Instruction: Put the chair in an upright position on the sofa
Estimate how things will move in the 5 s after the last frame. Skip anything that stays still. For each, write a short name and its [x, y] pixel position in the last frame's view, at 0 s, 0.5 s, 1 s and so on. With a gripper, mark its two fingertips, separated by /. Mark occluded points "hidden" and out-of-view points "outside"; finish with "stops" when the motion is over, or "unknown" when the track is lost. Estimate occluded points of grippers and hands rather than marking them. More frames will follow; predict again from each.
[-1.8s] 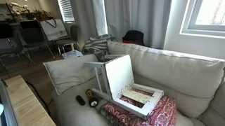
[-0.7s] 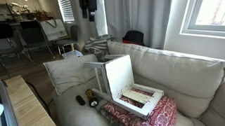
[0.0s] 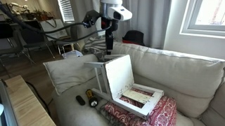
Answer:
gripper: [109, 54]/[107, 46] [110, 55]/[110, 47] [123, 78]/[124, 68] [125, 79]/[125, 68] [138, 83]/[132, 72] [144, 94]/[132, 83] [146, 95]/[133, 85] [143, 97]/[131, 86] [148, 104]/[136, 93] [155, 111]/[143, 99] [152, 113]/[140, 100]

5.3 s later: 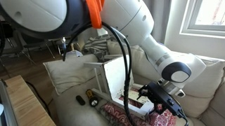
small white wooden chair: [121, 85] [121, 85] [120, 85] [120, 84] [119, 80] [116, 74] [113, 70] [108, 68] [103, 67] [102, 65] [103, 64]
gripper: [150, 113]/[138, 100] [149, 114]/[138, 101] [148, 114]/[138, 102] [143, 111]/[139, 106] [140, 102]/[139, 101] [139, 91]/[138, 90] [134, 84]/[133, 83] [125, 77]/[120, 72] [110, 67]/[102, 56] [106, 59]/[99, 48] [116, 58]/[107, 50]

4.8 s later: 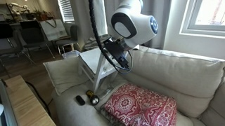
gripper: [112, 58]/[103, 49] [119, 58]/[110, 53] [120, 61]/[111, 57] [120, 65]/[108, 61] [114, 66]/[109, 65] [111, 58]/[107, 56] [112, 53]/[110, 52] [113, 52]/[111, 51] [113, 54]/[112, 53] [107, 53]/[103, 49] [109, 55]/[100, 45]

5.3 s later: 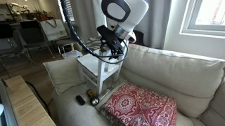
small white wooden chair: [102, 63] [102, 63] [102, 63] [102, 64] [102, 64] [101, 64] [96, 63] [95, 63] [94, 63] [93, 62] [91, 60]
gripper: [109, 59]/[101, 49] [116, 56]/[106, 46] [118, 57]/[108, 49] [115, 59]/[109, 54] [114, 59]/[112, 57] [112, 56]/[110, 55] [108, 47]/[106, 46] [106, 47]/[104, 46] [106, 48]/[104, 47] [105, 45]/[102, 44] [102, 39]/[99, 38]

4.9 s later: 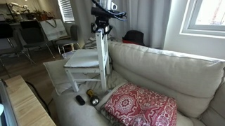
small white wooden chair: [91, 60] [91, 62] [89, 64] [88, 63] [90, 63] [91, 63] [92, 64] [95, 65] [99, 65] stops
gripper: [102, 39]/[100, 39] [100, 34]/[97, 34] [95, 34]/[93, 34] [94, 33]/[92, 34] [97, 34]/[95, 34] [98, 34]/[96, 35] [99, 35]/[98, 36] [104, 28]/[99, 31] [105, 23]/[97, 28] [100, 19]/[89, 21] [94, 3]/[79, 1]

